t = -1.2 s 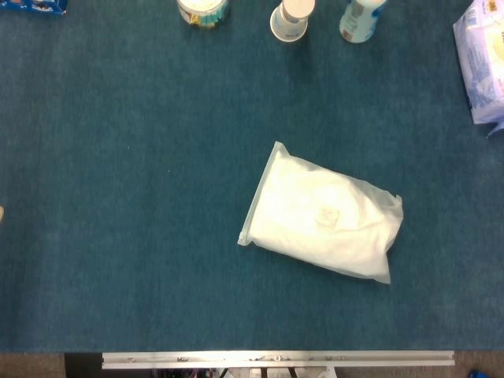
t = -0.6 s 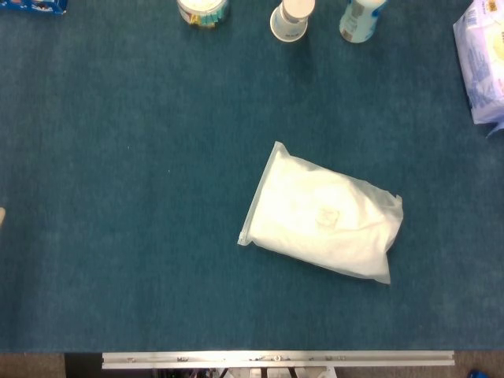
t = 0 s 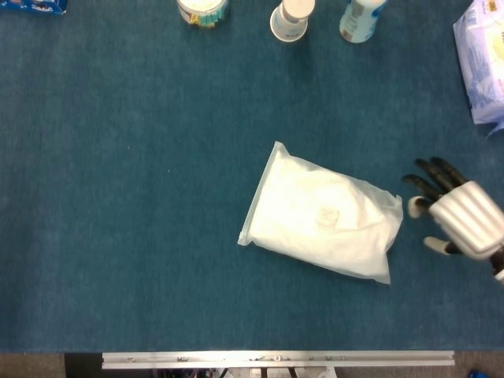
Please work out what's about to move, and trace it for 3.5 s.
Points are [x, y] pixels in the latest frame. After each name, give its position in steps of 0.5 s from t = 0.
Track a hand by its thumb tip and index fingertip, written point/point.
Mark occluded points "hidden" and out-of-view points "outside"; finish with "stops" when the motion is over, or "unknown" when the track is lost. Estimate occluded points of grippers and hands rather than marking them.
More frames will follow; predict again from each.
right robot hand: [425, 240]/[414, 215] [401, 245]/[383, 213] [404, 248]/[386, 218] [396, 252]/[376, 223] [396, 254]/[376, 228] [400, 256]/[379, 229] [421, 243]/[399, 211] [447, 226]/[423, 186]

